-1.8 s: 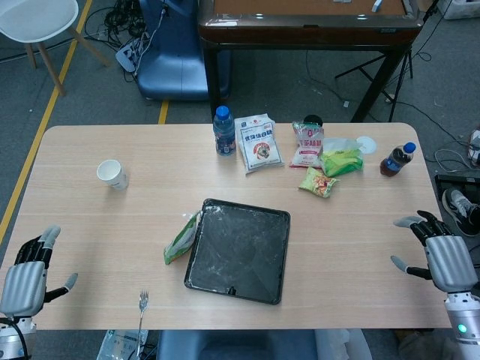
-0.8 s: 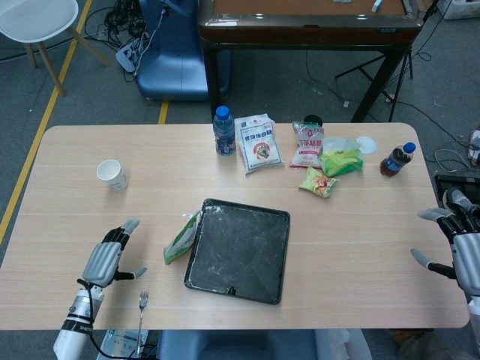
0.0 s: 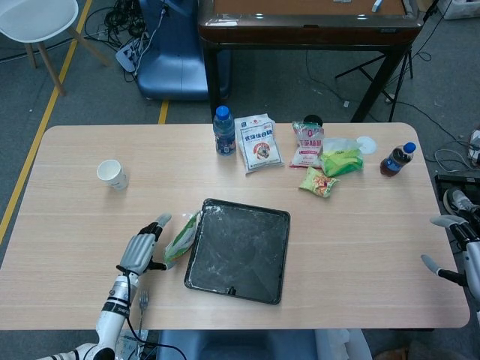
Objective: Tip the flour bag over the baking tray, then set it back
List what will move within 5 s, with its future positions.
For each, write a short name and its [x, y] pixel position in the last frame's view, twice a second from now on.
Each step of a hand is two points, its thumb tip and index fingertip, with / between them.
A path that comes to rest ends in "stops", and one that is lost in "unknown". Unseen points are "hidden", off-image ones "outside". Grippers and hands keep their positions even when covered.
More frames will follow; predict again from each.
green and white flour bag: [182, 239] [182, 238] [182, 237] [178, 233] [173, 227] [182, 231] [198, 245] [196, 258] [193, 253] [184, 249] [183, 249]
left robot hand: [175, 263]/[170, 215] [184, 257]/[177, 212] [185, 254]/[181, 227] [179, 246]/[174, 227] [173, 239]/[171, 221] [173, 241]/[181, 223] [190, 252]/[199, 236] [192, 262]/[200, 244] [189, 257]/[197, 241] [182, 253]/[188, 236] [180, 254]/[183, 235]

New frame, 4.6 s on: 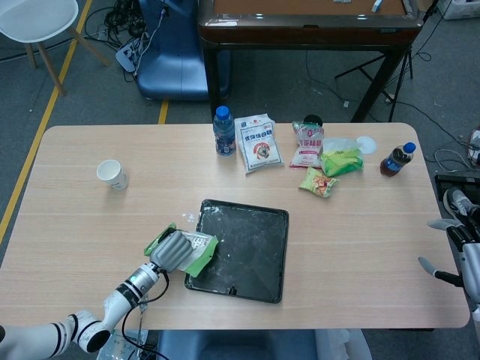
green and white flour bag: [182, 250] [183, 249] [184, 245] [182, 234] [177, 231] [177, 234] [177, 240] [176, 245] [181, 244] [188, 242] [186, 246]
left robot hand: [180, 254]/[185, 236] [180, 254]/[183, 234] [180, 250]/[187, 233] [174, 243]/[185, 227] [171, 243]/[177, 226] [172, 248]/[176, 226] [170, 257]/[177, 218] [169, 264]/[175, 219] [176, 267]/[182, 220] [182, 267]/[189, 219] [176, 270]/[183, 222]

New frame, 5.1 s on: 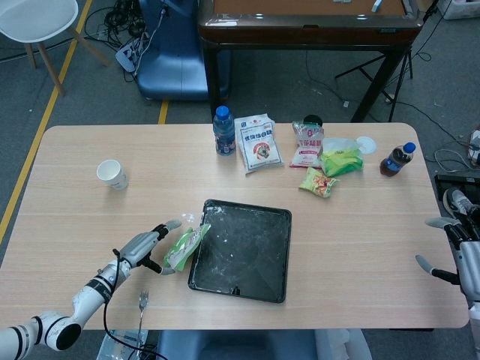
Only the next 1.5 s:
left robot hand: [175, 271]/[181, 223] [159, 268]/[162, 214] [117, 271]/[108, 220] [76, 275]/[54, 226]
right robot hand: [416, 256]/[425, 222] [415, 254]/[423, 220] [399, 257]/[403, 224] [383, 260]/[383, 229]

